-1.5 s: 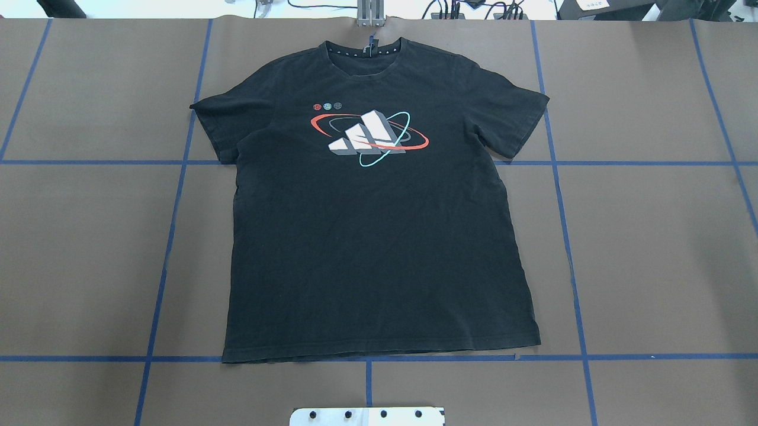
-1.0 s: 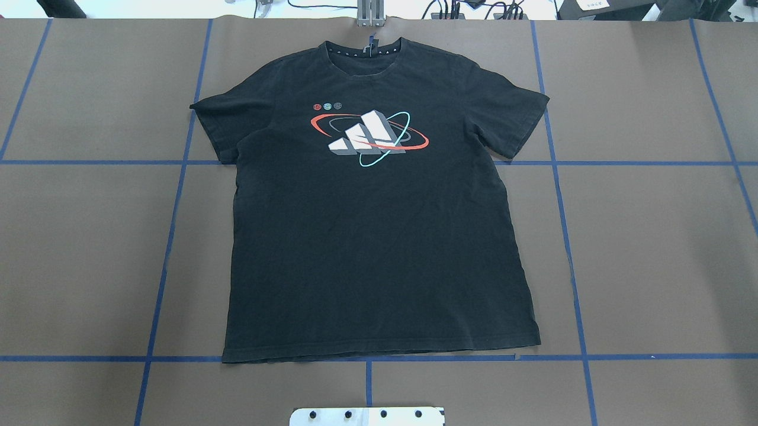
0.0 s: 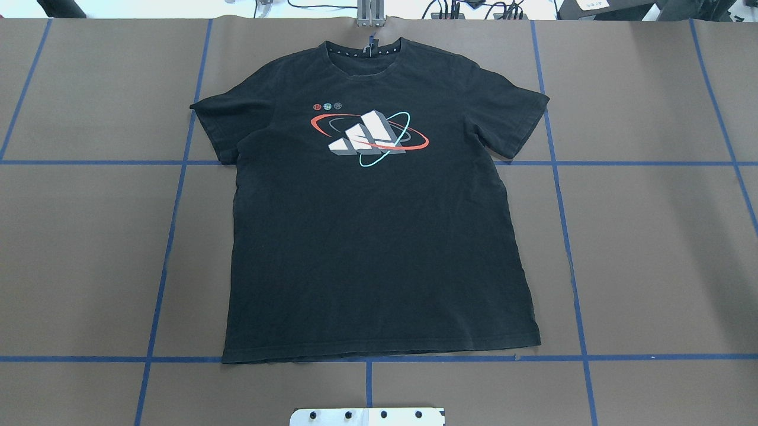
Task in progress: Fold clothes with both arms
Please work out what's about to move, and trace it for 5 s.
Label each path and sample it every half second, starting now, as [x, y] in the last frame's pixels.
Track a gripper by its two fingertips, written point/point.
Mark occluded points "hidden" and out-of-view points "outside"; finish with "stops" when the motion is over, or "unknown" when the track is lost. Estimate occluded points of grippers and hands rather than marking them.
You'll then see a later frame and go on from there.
robot's left gripper: outside outside/[44, 29] [59, 18]/[95, 47] [67, 23]/[102, 51] [73, 26]/[107, 54] stops
robot's right gripper: outside outside [634, 76]/[675, 69] [573, 83]/[610, 77] [533, 95]/[567, 89] [528, 103]/[557, 97] [533, 105]/[550, 101] [539, 99]/[540, 99] [495, 87]/[496, 87] [430, 100]/[430, 100] [414, 113]/[415, 113]

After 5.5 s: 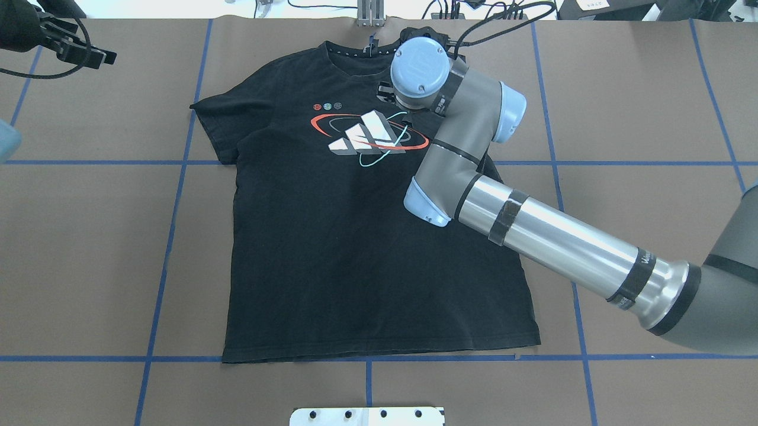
robot's left gripper: [78, 30]/[114, 56] [120, 33]/[153, 59] [167, 59]/[196, 85] [172, 76]/[199, 101] [181, 90]/[204, 112] [190, 100]/[209, 118] [197, 108]/[201, 112] [198, 106]/[199, 106] [207, 90]/[207, 90] [246, 75]/[247, 75] [299, 103]/[300, 103]
robot's right gripper: [400, 101]/[426, 106] [425, 77]/[468, 82] [484, 72]/[528, 69] [494, 71]/[538, 68] stops

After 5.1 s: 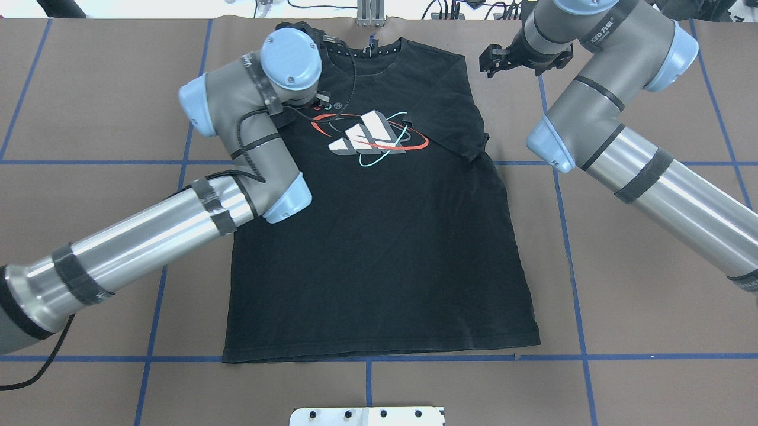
robot's left gripper: [304, 104]/[306, 104] [318, 94]/[319, 94] [318, 88]/[333, 88] [279, 95]/[321, 103] [225, 134]/[268, 147] [203, 208]/[246, 219] [206, 305]/[249, 310] [217, 348]/[252, 349] [221, 352]/[247, 352] [221, 352]/[243, 353] [231, 352]/[233, 352]
robot's right gripper: [490, 74]/[534, 72] [487, 77]/[530, 76] [484, 79]/[528, 78] [477, 88]/[521, 89] [482, 155]/[527, 158] [500, 256]/[548, 259] [517, 297]/[567, 299] stops

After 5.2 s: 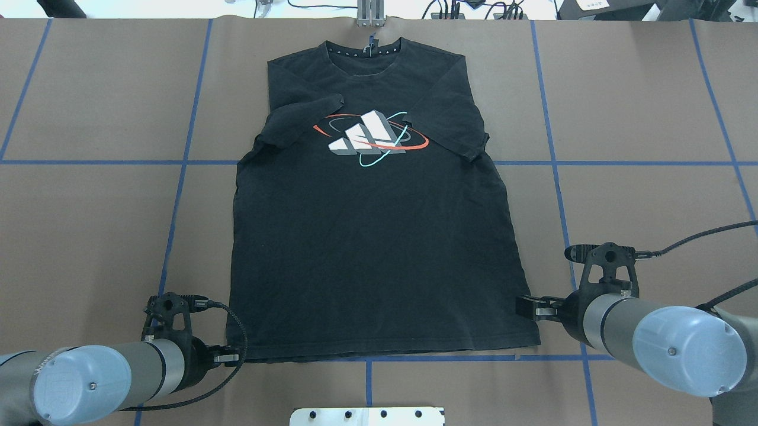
black printed T-shirt: [373, 212] [373, 212] [373, 212] [373, 212] [373, 212] [374, 212] [376, 222] [378, 263] [381, 262] [379, 220] [376, 197]
robot's left gripper: [232, 350]/[233, 350] [234, 346]/[235, 346] [236, 340]/[237, 340] [236, 339]/[237, 339] [236, 338]/[237, 338] [236, 337]/[237, 337] [213, 334]/[214, 334] [187, 371]/[188, 371] [230, 310]/[231, 310] [243, 207]/[244, 207] [223, 138]/[224, 138]
robot's right gripper: [524, 301]/[574, 303] [523, 317]/[570, 320] [519, 329]/[555, 331] [521, 335]/[547, 337] [531, 337]/[539, 338] [541, 338]/[541, 338] [555, 345]/[556, 345] [574, 398]/[576, 398] [566, 307]/[567, 307] [542, 203]/[543, 204] [523, 149]/[524, 150]

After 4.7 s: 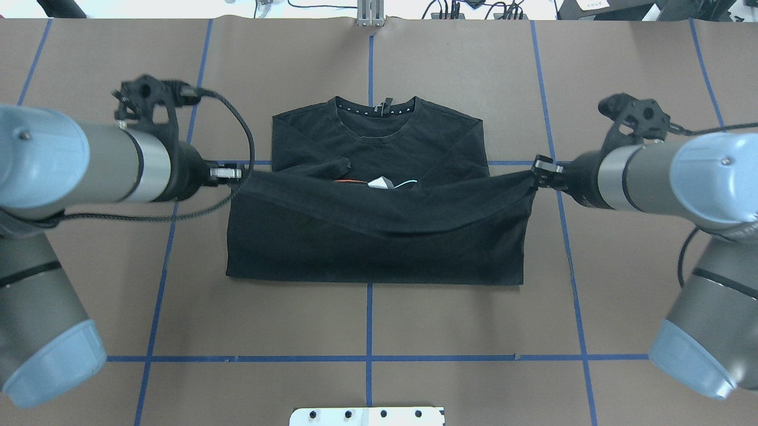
black printed T-shirt: [378, 204] [375, 193] [374, 188] [374, 185] stops
robot's left gripper: [234, 177]/[234, 178] [225, 124]/[226, 124] [243, 104]/[244, 104] [246, 104]/[247, 105] [244, 105]/[245, 105] [241, 98]/[252, 100] [213, 108]/[254, 118] [203, 165]/[243, 175] [212, 219]/[249, 227] [231, 242]/[256, 247] [245, 248]/[247, 249]
robot's right gripper: [538, 181]/[539, 181] [517, 138]/[518, 138] [510, 121]/[510, 121] [513, 125]/[514, 125] [518, 122]/[519, 122] [520, 118]/[528, 120] [506, 107]/[547, 118] [503, 105]/[547, 117] stops

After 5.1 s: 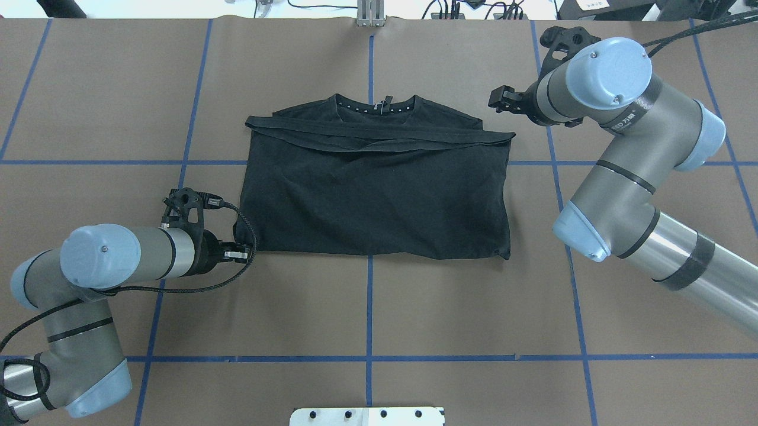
black printed T-shirt: [372, 182] [358, 177] [317, 164] [297, 150] stops
robot's left gripper: [243, 247]/[243, 247] [193, 194]/[193, 194] [157, 108]/[157, 108] [173, 61]/[174, 61] [156, 55]/[182, 67] [144, 58]/[181, 76] [144, 60]/[181, 77] stops
robot's right gripper: [498, 111]/[542, 122] [490, 119]/[534, 129] [484, 124]/[528, 135] [478, 129]/[522, 139] [443, 138]/[485, 150] [401, 146]/[438, 158] [393, 175]/[421, 183] [392, 187]/[414, 193] [394, 190]/[413, 195] [399, 191]/[400, 191] [406, 190]/[406, 191]

